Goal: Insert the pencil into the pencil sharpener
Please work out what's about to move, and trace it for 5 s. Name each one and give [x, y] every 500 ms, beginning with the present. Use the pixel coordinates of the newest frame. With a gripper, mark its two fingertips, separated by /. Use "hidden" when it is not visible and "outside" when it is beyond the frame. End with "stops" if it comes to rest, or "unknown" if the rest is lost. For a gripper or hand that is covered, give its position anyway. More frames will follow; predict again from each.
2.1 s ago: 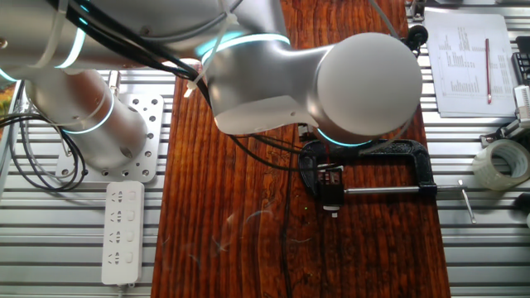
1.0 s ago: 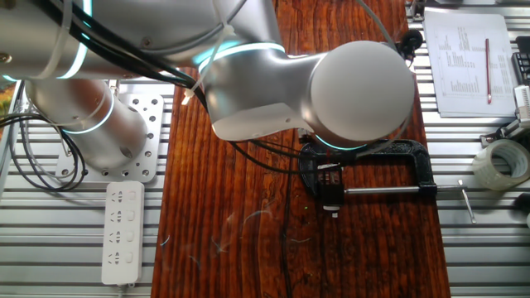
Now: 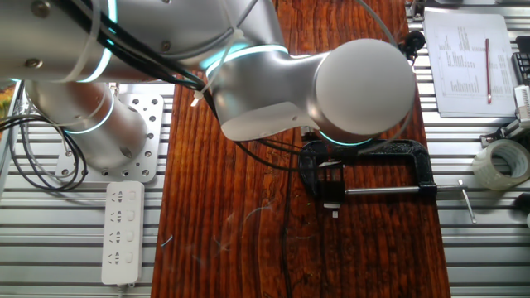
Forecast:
red pencil: [329, 155] [330, 151] [330, 148] [330, 147] [330, 145] [330, 143] stops

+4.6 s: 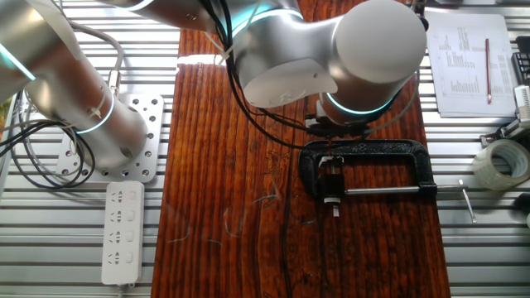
gripper: [329, 135]/[332, 134] [330, 131]/[339, 131] [329, 128]/[346, 128] [331, 128]/[343, 128] [327, 128]/[336, 128] [324, 129]/[333, 128] [324, 128]/[332, 128] [322, 129]/[330, 129] [325, 129]/[327, 129] stops

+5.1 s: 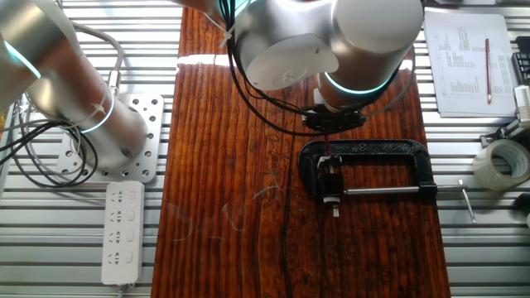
gripper: [324, 131]/[326, 131] [325, 130]/[329, 130] [324, 130]/[333, 129] [323, 124]/[338, 124] [332, 115]/[343, 116] [342, 109]/[342, 109] [344, 107]/[344, 107] [345, 108]/[345, 108] [343, 111]/[343, 111] stops

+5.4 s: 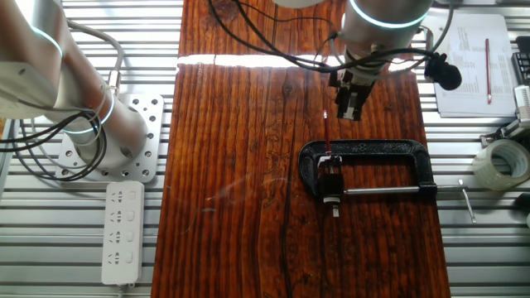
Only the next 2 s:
gripper: [342, 112]/[342, 112] [342, 113]/[342, 113] [341, 115]/[341, 115] [335, 122]/[335, 122] [336, 124]/[336, 124]

